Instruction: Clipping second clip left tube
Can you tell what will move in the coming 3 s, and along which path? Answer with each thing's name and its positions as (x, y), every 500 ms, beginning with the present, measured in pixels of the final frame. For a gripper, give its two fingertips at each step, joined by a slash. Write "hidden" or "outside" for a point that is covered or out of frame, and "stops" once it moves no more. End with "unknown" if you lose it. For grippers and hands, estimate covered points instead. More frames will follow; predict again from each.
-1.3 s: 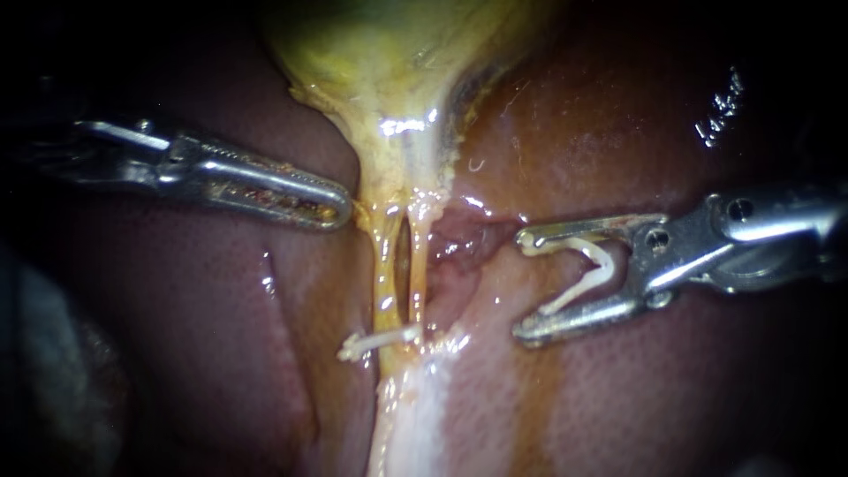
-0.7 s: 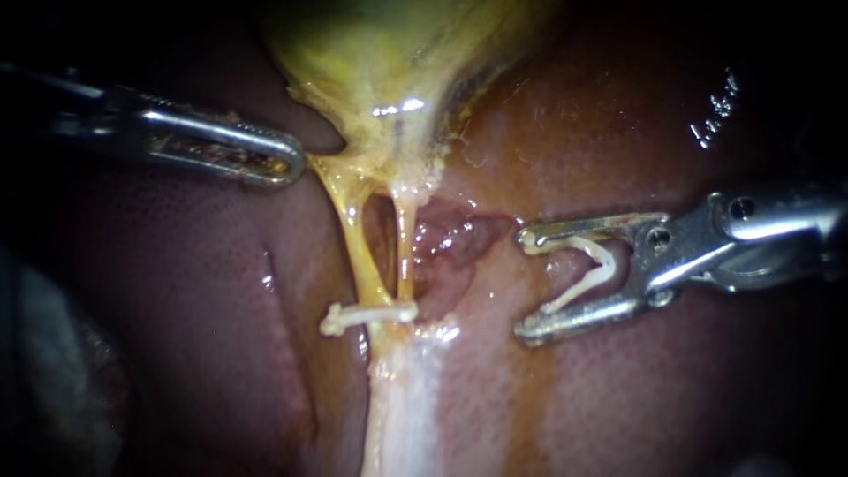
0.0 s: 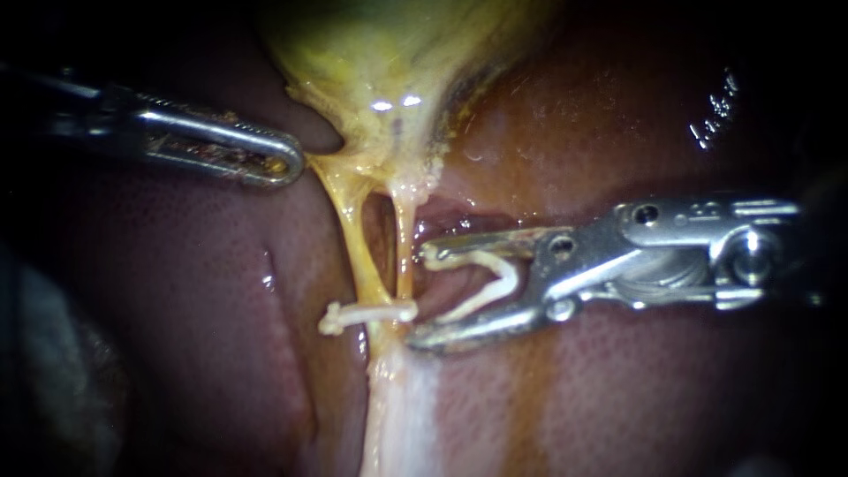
white surgical clip: (480, 282) (442, 285) (408, 291) (381, 304) (370, 315) (363, 323) (360, 319)
white surgical clip: (367, 314) (367, 315) (367, 315) (367, 321) (362, 333) (359, 344) (362, 350)
yellow tissue tube: (362, 257) (362, 257) (362, 257) (361, 258) (355, 266) (351, 275) (355, 277)
right gripper: (421, 253)/(409, 342) (391, 259)/(374, 337) (363, 267)/(344, 338) (334, 284)/(320, 359) (315, 300)/(304, 366) (302, 315)/(294, 362) (299, 326)/(298, 342)

